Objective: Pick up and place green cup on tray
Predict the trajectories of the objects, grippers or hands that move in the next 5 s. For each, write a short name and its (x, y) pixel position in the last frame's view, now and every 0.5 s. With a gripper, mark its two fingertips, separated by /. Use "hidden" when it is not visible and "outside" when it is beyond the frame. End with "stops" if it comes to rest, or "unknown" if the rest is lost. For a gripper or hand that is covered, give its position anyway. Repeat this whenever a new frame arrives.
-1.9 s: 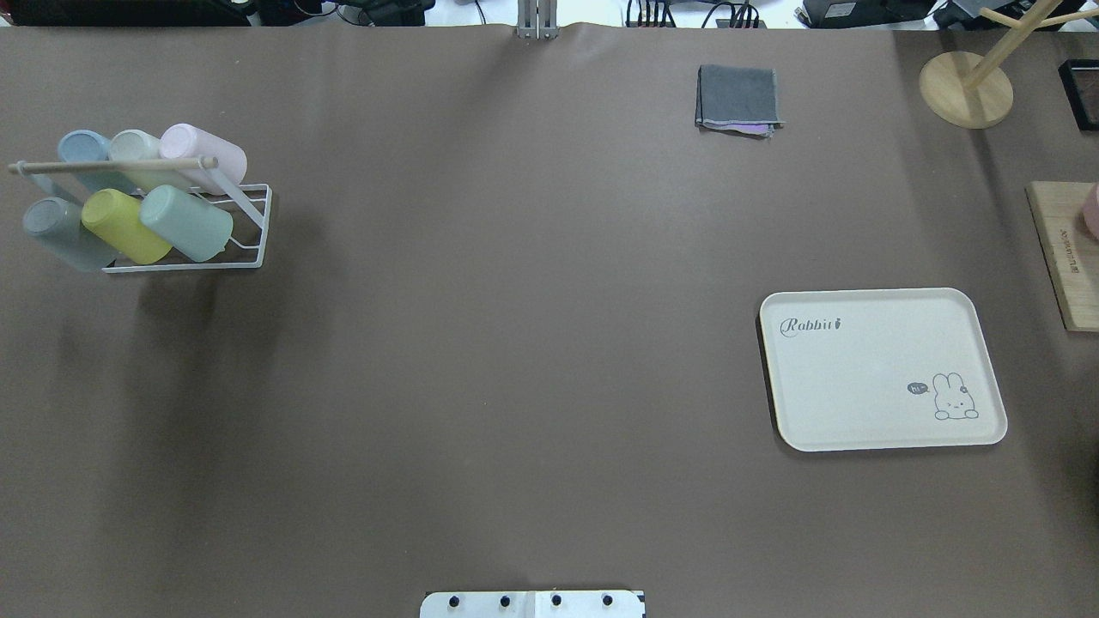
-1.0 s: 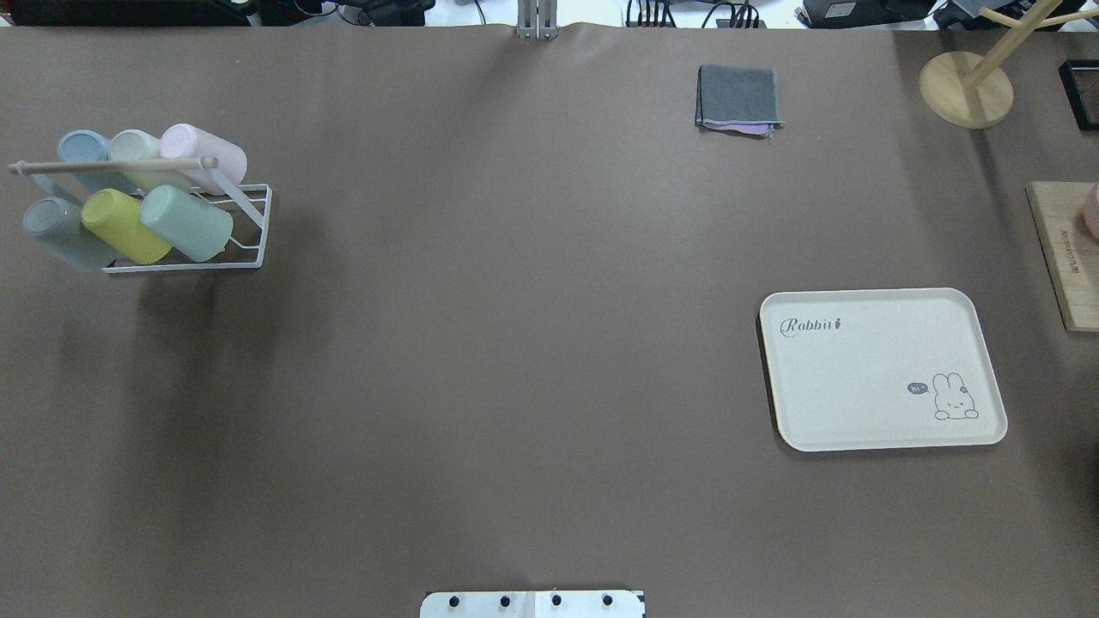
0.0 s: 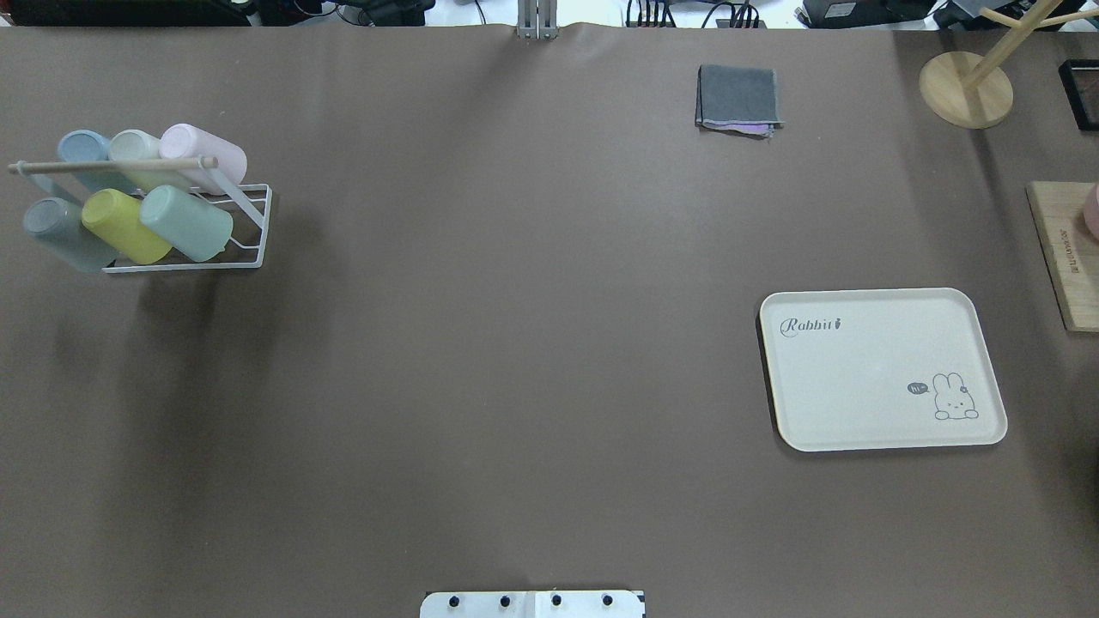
robot's left gripper: outside outside outside outside outside/(0, 199) (40, 192)/(101, 232) (49, 131)/(85, 207) (105, 118)/(113, 199) (144, 111)/(136, 189) (172, 114)/(123, 167) (219, 170)/(157, 204)
robot's right gripper: outside outside outside outside outside outside outside (1097, 251)/outside (982, 309)/(1038, 334) (984, 375)/(1044, 382) (989, 384)/(1046, 387)

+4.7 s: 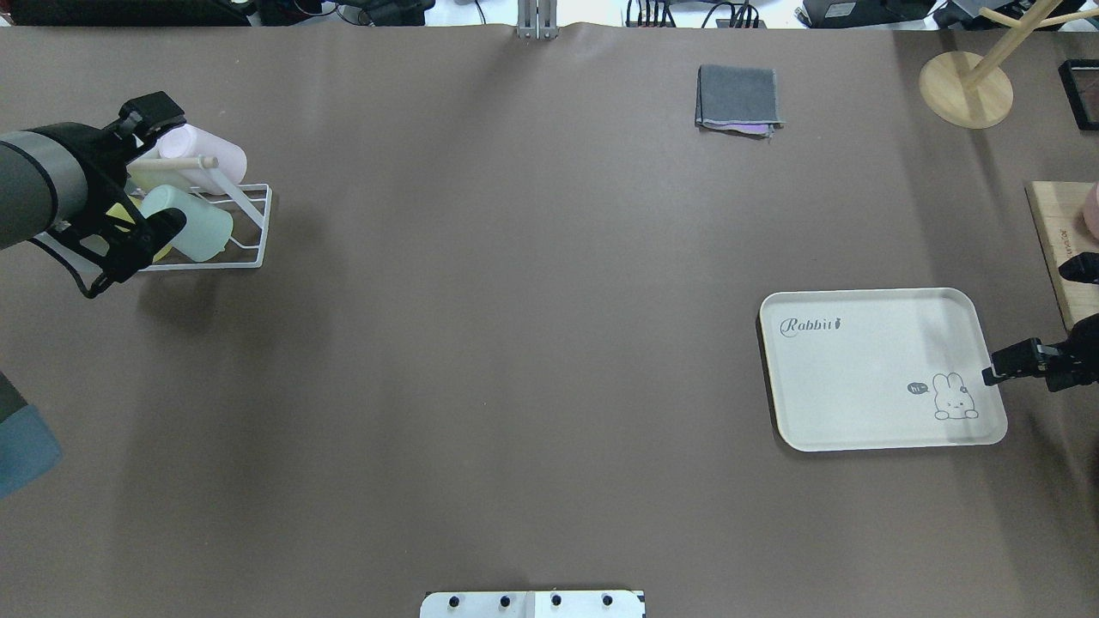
white rabbit tray: (883, 369) (883, 369) (883, 369) (883, 369) (883, 369) (880, 361) (874, 347) (866, 330) (828, 276) (773, 218) (693, 211)
robot's left gripper: (190, 134)/(132, 177) (231, 190)/(167, 220) (226, 213)/(159, 240) (214, 243)/(143, 268) (193, 251)/(121, 279) (194, 237)/(122, 265) (216, 236)/(146, 263) (211, 239)/(142, 265) (214, 225)/(147, 252) (202, 206)/(136, 236) (208, 197)/(144, 226)
robot's right gripper: (989, 383)/(1048, 387) (989, 381)/(1045, 385) (987, 375)/(1030, 378) (981, 368)/(1014, 370) (971, 358)/(997, 359) (980, 358)/(992, 359) (990, 357)/(993, 357) (972, 324)/(975, 324) (936, 271)/(939, 272) (885, 220)/(888, 221) (800, 203)/(803, 204)

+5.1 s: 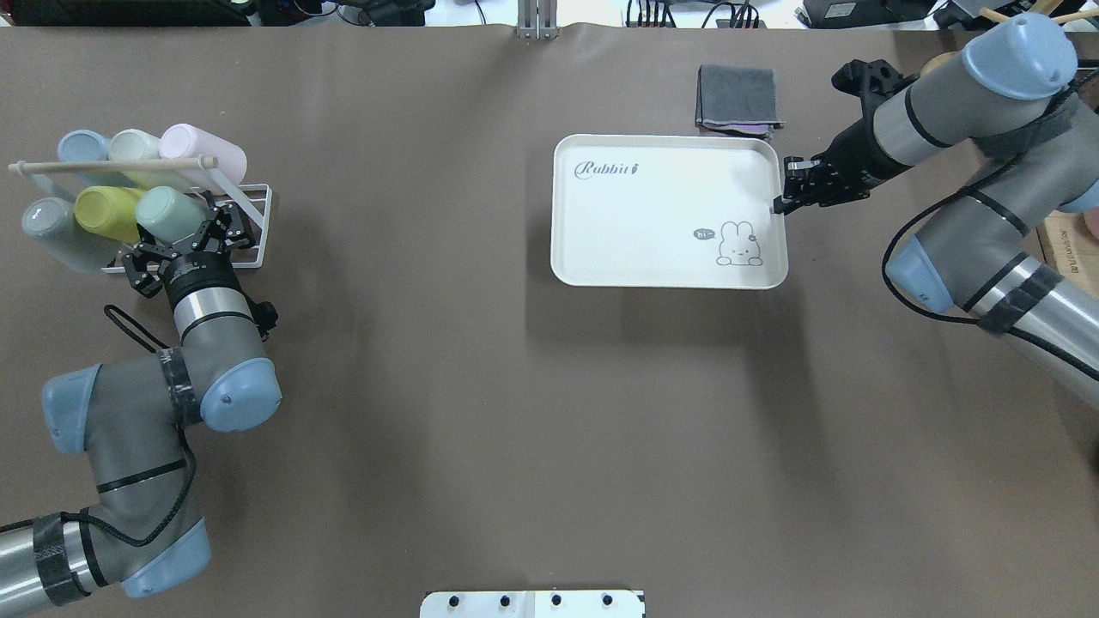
green cup: (182, 223) (183, 221) (183, 217) (177, 200) (171, 182) (181, 167) (190, 152) (234, 152) (299, 161) (364, 155) (430, 148)
white rabbit tray: (670, 211) (613, 242) (558, 271) (535, 275) (525, 285) stops
robot's left gripper: (207, 195)/(146, 224) (200, 192)/(151, 215) (199, 188)/(149, 207) (191, 172)/(137, 189) (182, 153)/(124, 167) (178, 138)/(116, 152) (202, 120)/(144, 139) (233, 118)/(210, 160) (275, 135)/(300, 184) (353, 142)/(391, 179) (410, 140)/(451, 170)
robot's right gripper: (776, 210)/(779, 210) (704, 248)/(707, 249) (664, 262)/(667, 262) (639, 269)/(642, 269) (631, 278)/(634, 278) (628, 278)/(638, 280) (622, 248)/(672, 259) (695, 192)/(750, 211) (824, 170)/(879, 195) (955, 186)/(1014, 208) outside

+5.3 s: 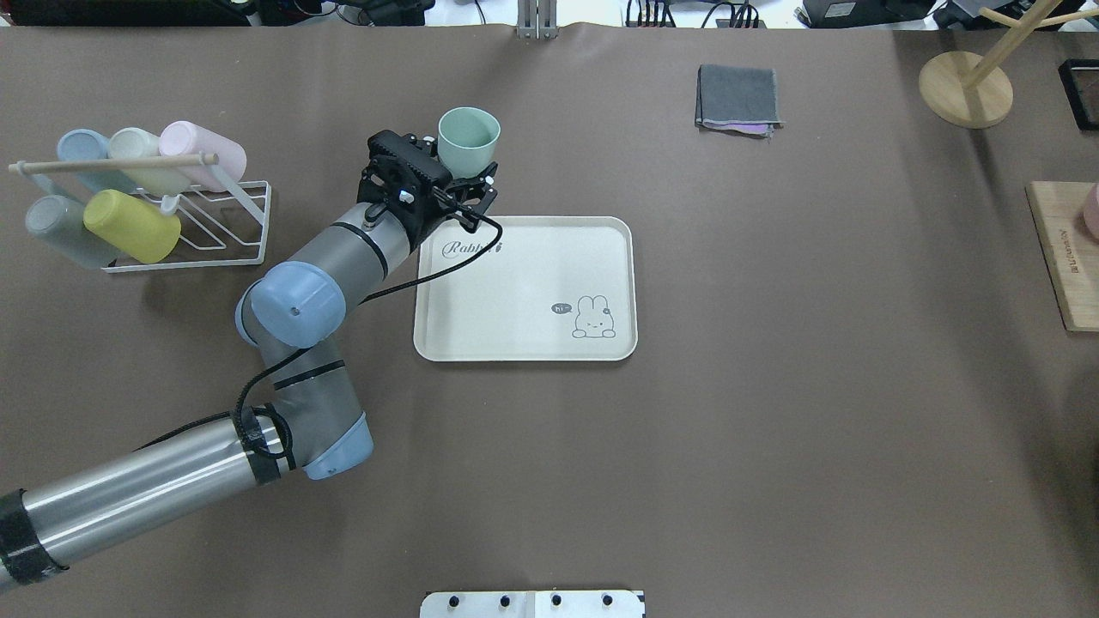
green cup: (465, 144) (524, 208) (532, 249) (519, 251) (523, 257) (527, 266) stops
robot's left gripper: (456, 140)/(496, 167) (518, 208)/(557, 233) (515, 242)/(554, 265) (500, 247)/(541, 266) (506, 253)/(546, 271) (509, 259)/(549, 277) stops

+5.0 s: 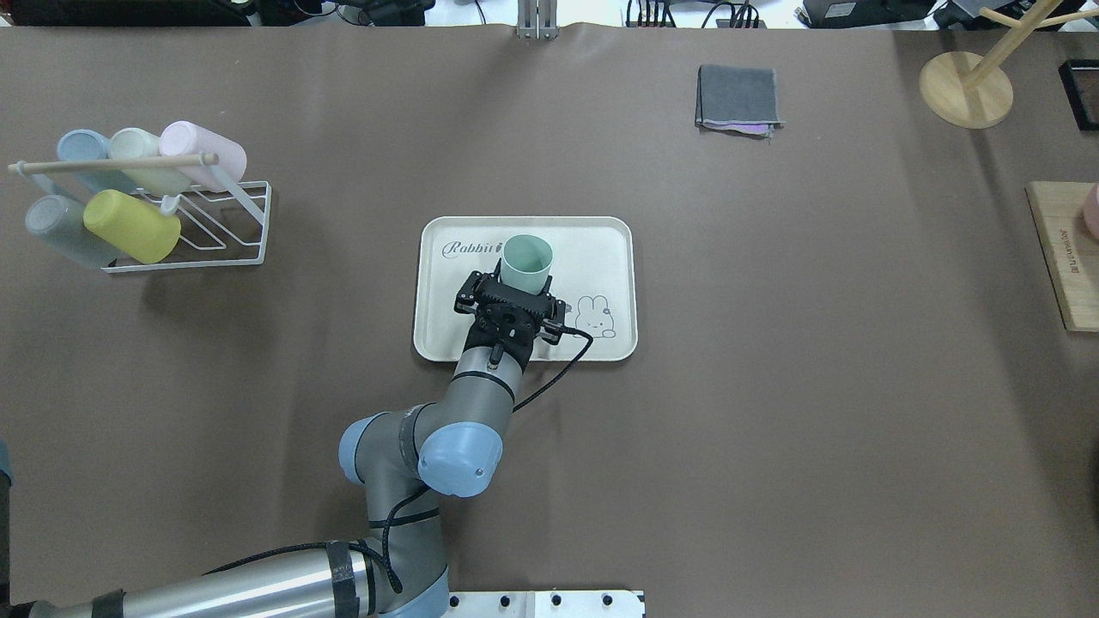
green cup: (525, 268) (525, 266) (518, 271) (514, 273) (512, 280) stops
robot's left gripper: (505, 262)/(547, 277) (504, 259)/(546, 274) (492, 253)/(545, 271) (488, 250)/(547, 270) (489, 241)/(549, 263) (457, 228)/(521, 254) (342, 156)/(405, 191) (199, 99)/(262, 138) outside/(55, 109) outside outside

